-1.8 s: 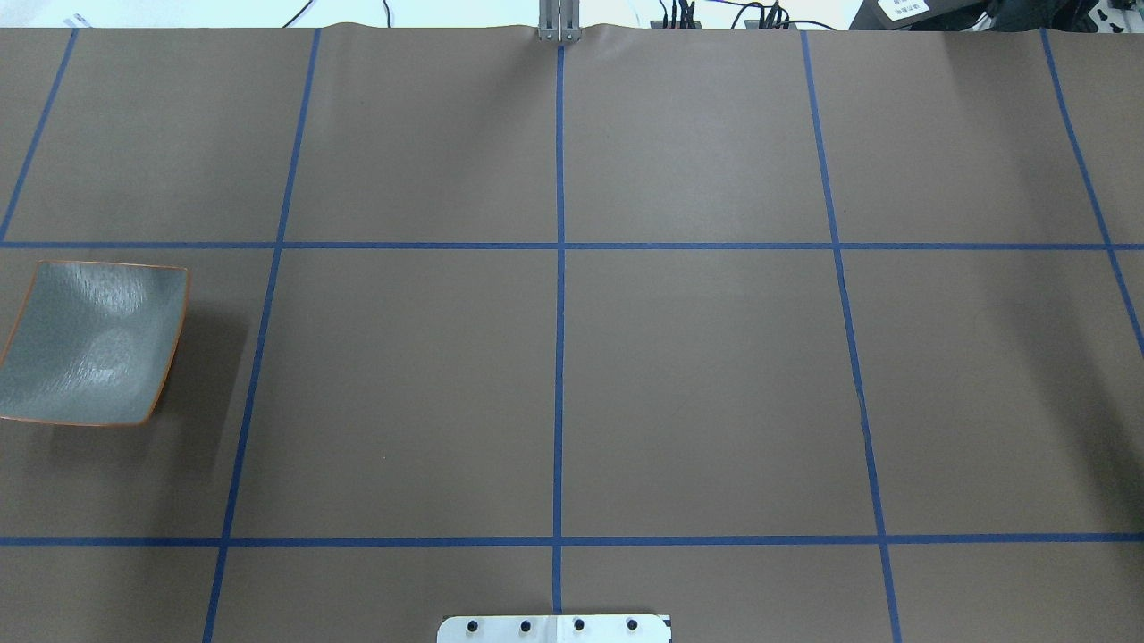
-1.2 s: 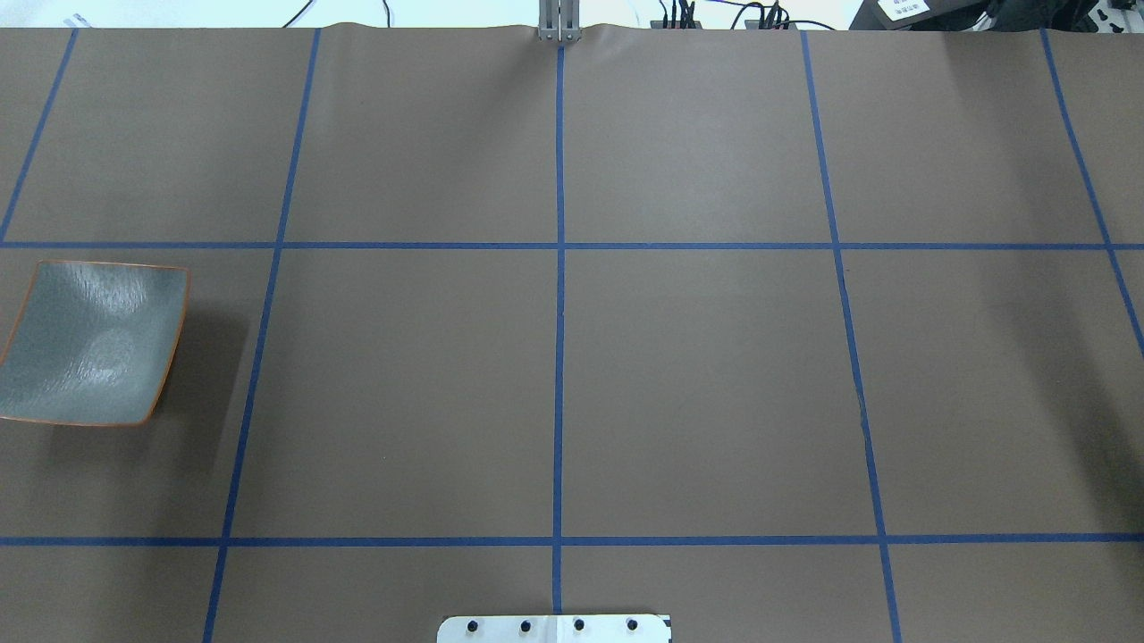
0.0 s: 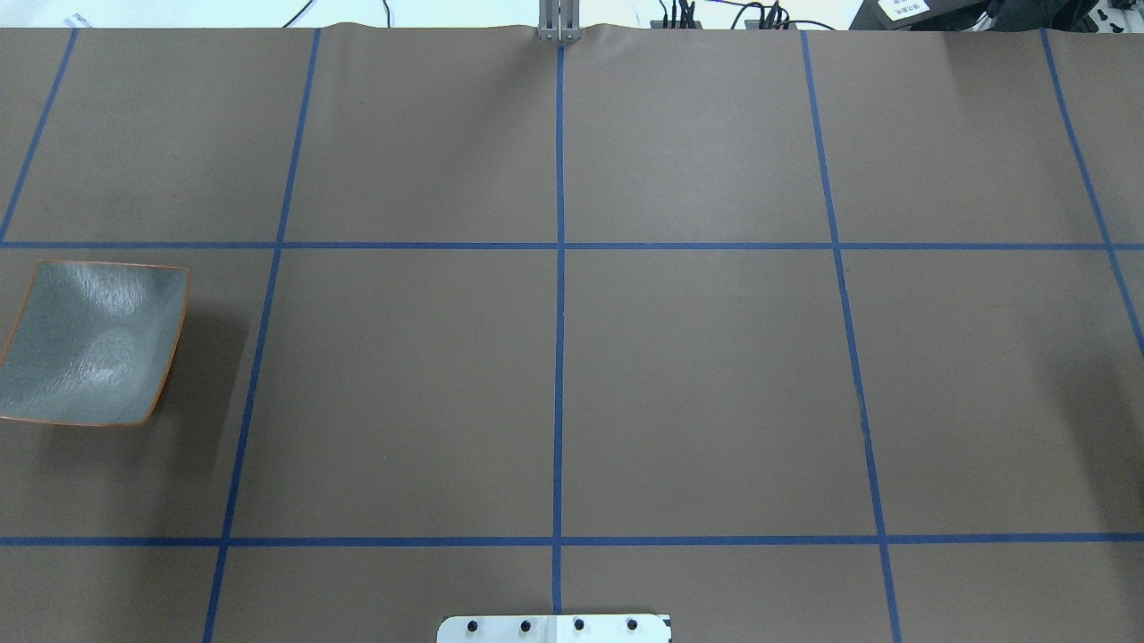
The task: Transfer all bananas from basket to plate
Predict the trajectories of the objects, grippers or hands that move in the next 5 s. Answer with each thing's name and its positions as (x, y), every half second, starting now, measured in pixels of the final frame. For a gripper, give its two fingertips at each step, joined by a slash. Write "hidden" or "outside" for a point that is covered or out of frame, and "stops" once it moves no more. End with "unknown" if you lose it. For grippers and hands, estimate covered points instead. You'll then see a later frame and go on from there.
greenish-yellow banana: hidden hidden hidden hidden hidden hidden hidden hidden (1121, 177) (1027, 188) (845, 209)
robot's left gripper: outside outside outside outside outside outside outside outside outside (72, 168)/(134, 156) (276, 165)/(338, 134)
robot's right gripper: outside outside outside outside outside outside outside outside outside (994, 193)/(1022, 197) (776, 214)/(805, 221)

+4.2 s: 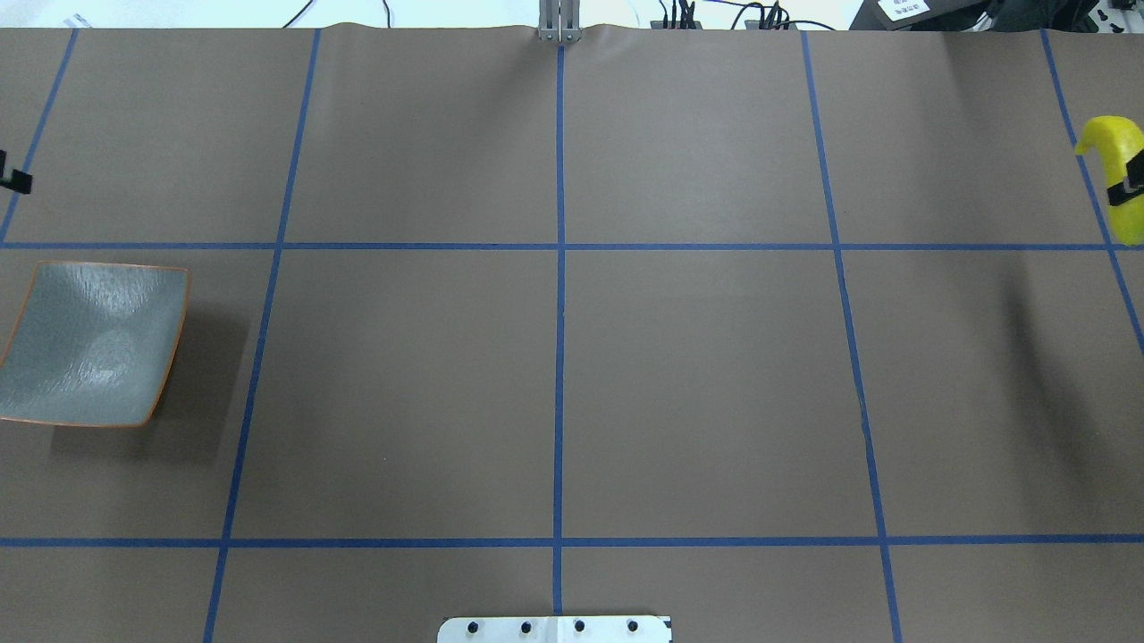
greenish-yellow banana: (1121, 177) (939, 198) (757, 219) (654, 229) (620, 229) (586, 229) (567, 230) (562, 232) (564, 235) (499, 258) (298, 306)
robot's left gripper: outside/(26, 188) (187, 169)/(248, 148) (338, 162)/(397, 124) (450, 162)/(503, 111) (525, 179)/(571, 119) (544, 190)/(589, 128) (553, 199)/(597, 140) (574, 195)/(603, 157) (578, 191)/(598, 164) (516, 213)/(534, 187) (332, 257)/(349, 238)
robot's right gripper: (1114, 199)/(1142, 202) (876, 202)/(904, 208) (710, 231)/(738, 239) (610, 259)/(636, 268) (573, 273)/(598, 282) (559, 262)/(584, 271) (553, 246)/(578, 255) (541, 248)/(566, 257) (549, 247)/(598, 264) (660, 257)/(703, 276) (751, 249)/(791, 269)

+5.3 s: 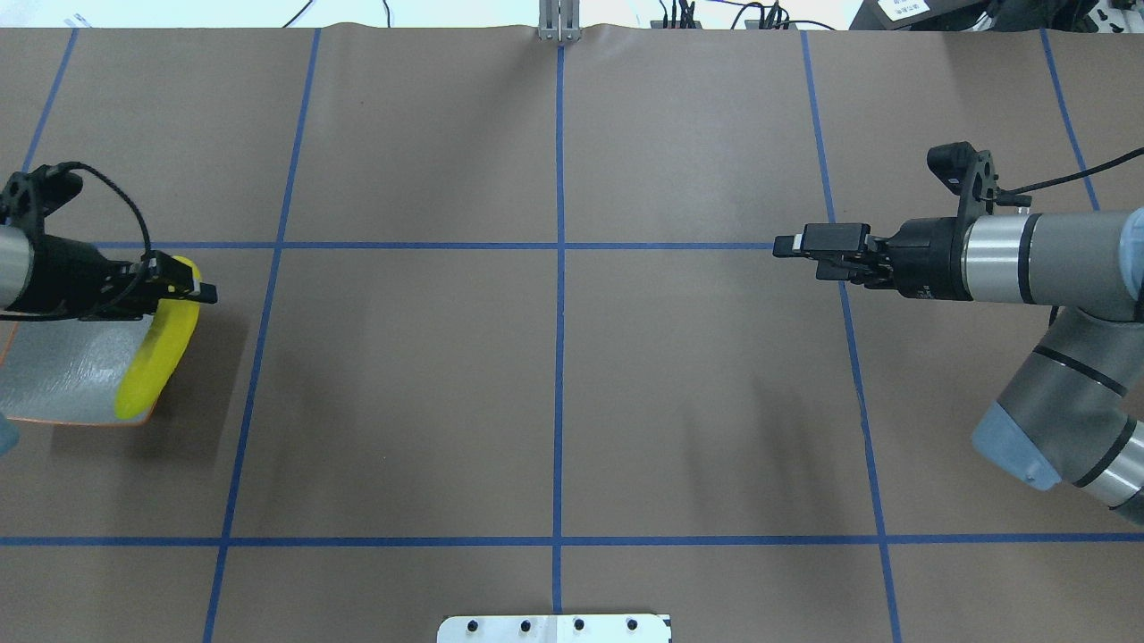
greenish-yellow banana: (161, 339) (63, 348) (48, 347) (57, 349) (69, 352) (80, 355) stops
robot's left gripper: (200, 302)/(220, 292) (100, 322)/(122, 322) (83, 322)/(106, 323) (71, 314)/(118, 317) (39, 290)/(94, 289) outside/(50, 270) outside/(16, 268) stops
robot's right gripper: (777, 248)/(817, 269) (804, 243)/(844, 266) (806, 241)/(846, 264) (806, 240)/(846, 263) (828, 238)/(868, 262) (925, 250)/(968, 267) (1082, 250)/(1128, 257) outside outside outside outside

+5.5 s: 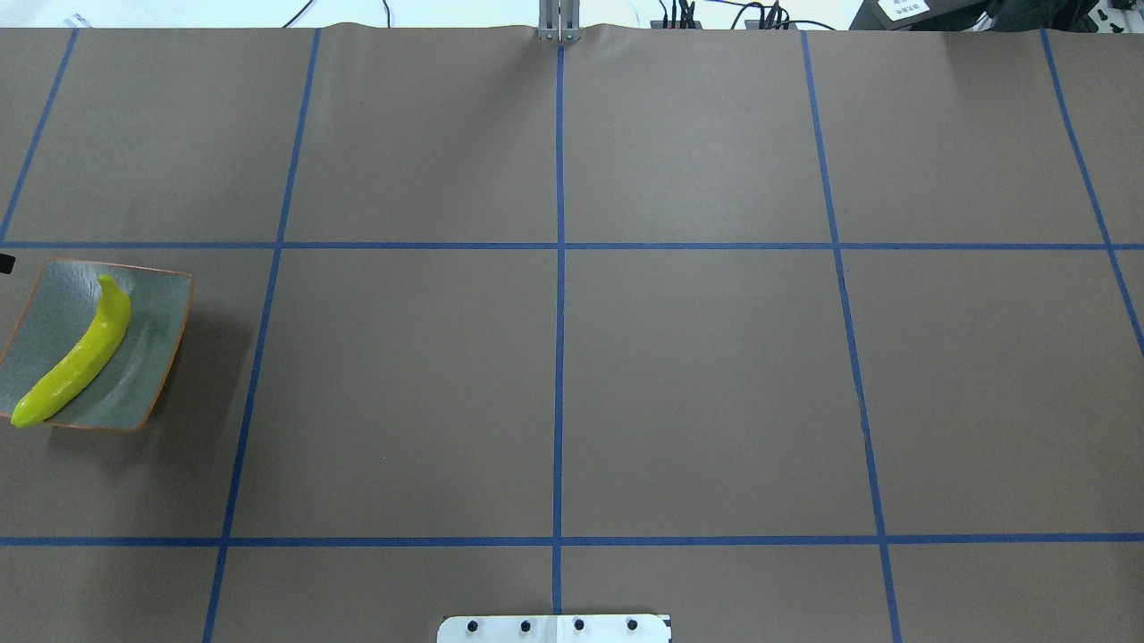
yellow banana with dark tip: hidden hidden hidden hidden hidden hidden hidden (891, 180) (749, 216) (655, 234) (628, 242)
robot's left gripper: outside/(13, 265) outside/(13, 264) outside/(13, 264) outside/(14, 264) outside/(18, 259) (5, 206)/(64, 205) (107, 148)/(160, 125) (269, 145)/(321, 109) (425, 151)/(483, 99) (515, 168)/(574, 107) (556, 176)/(612, 113)
robot's right gripper: outside outside outside outside outside outside (1072, 179)/(1099, 176) (844, 177)/(871, 180) (725, 217)/(754, 223) (644, 232)/(674, 240) (618, 243)/(648, 251)

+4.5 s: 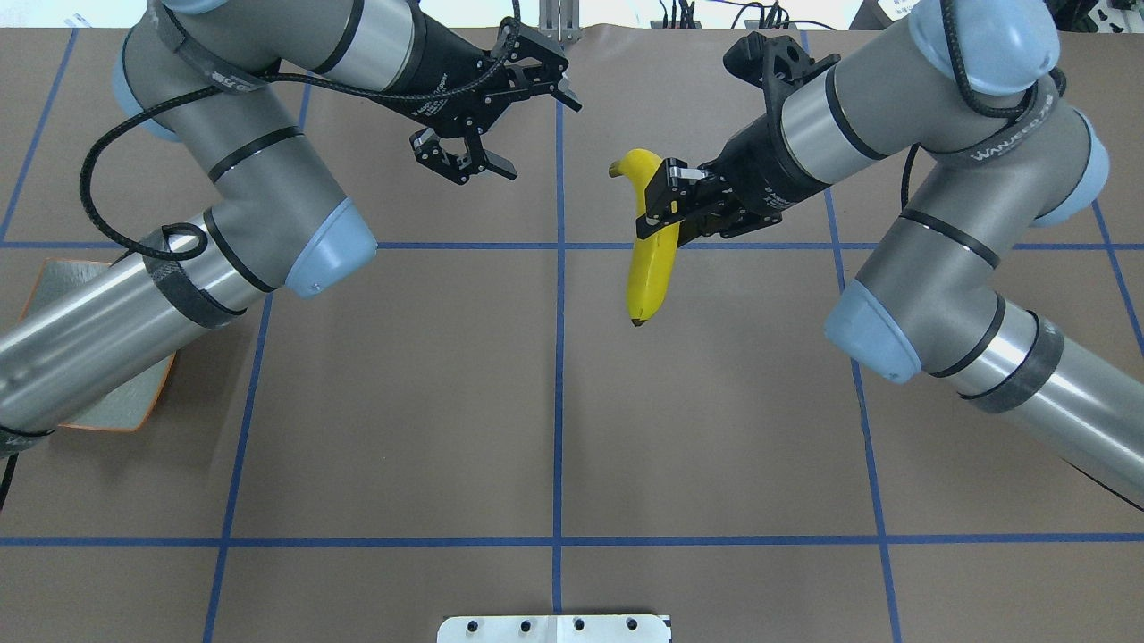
yellow banana with dark tip: (652, 234) (628, 242) (620, 239) (617, 241) (613, 242) (613, 244) (619, 246) (408, 260) (158, 294) (35, 291) (14, 292)
robot's left gripper: (516, 168)/(575, 107) (557, 177)/(613, 113) (576, 193)/(633, 130) (590, 207)/(647, 145) (607, 210)/(654, 159) (620, 202)/(648, 172) (601, 204)/(627, 176) (415, 219)/(439, 198) (186, 252)/(208, 240) (60, 260)/(83, 256) (40, 265)/(65, 263)
robot's right gripper: (643, 233)/(672, 240) (618, 243)/(647, 251) (608, 237)/(638, 245) (601, 235)/(632, 242) (598, 235)/(628, 242) (597, 229)/(643, 240) (650, 225)/(710, 241) (760, 224)/(814, 243) (853, 223)/(904, 244) (876, 220)/(928, 240) (892, 221)/(945, 241)

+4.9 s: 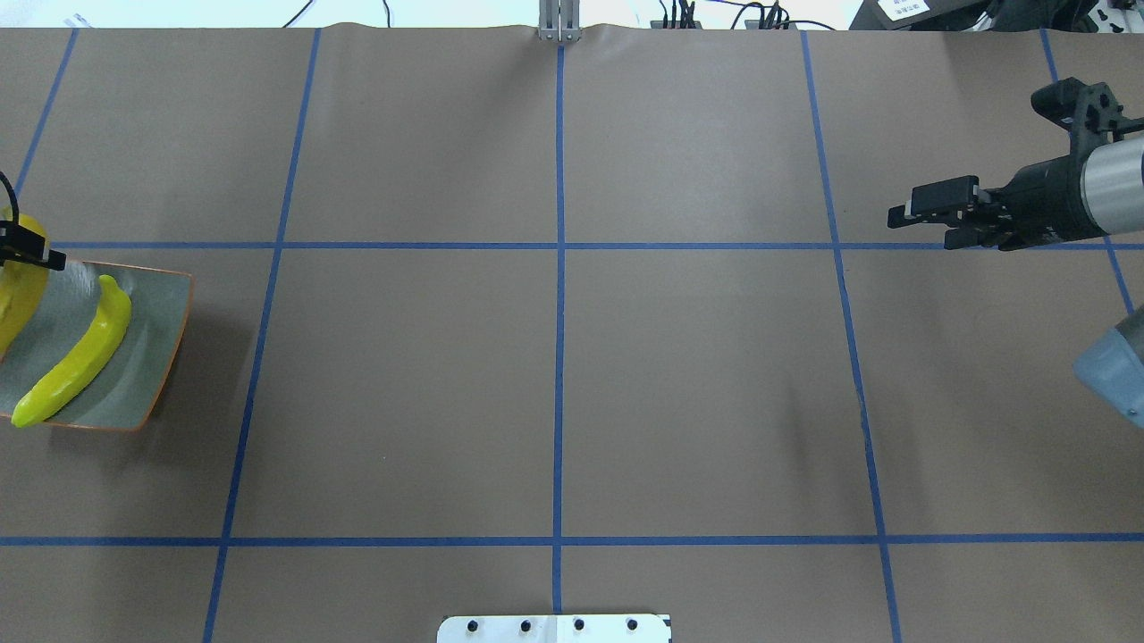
greenish-yellow banana: (80, 355) (80, 355) (80, 355) (80, 355) (88, 354) (105, 351) stops
yellow banana with dark tip: (14, 291) (14, 299) (14, 307) (18, 317) (35, 326) (67, 331) (82, 334) stops
robot's left gripper: (41, 264)/(65, 262) (38, 269)/(64, 267) (39, 274)/(64, 271) (42, 290)/(67, 285) (48, 293)/(76, 287) (33, 288)/(89, 277) (28, 266)/(83, 256) (25, 255)/(80, 247) stops
robot's right gripper: (890, 221)/(943, 240) (895, 222)/(947, 241) (896, 223)/(948, 242) (895, 223)/(948, 242) (894, 223)/(947, 242) (897, 219)/(950, 239) (983, 229)/(1037, 241) outside outside outside outside

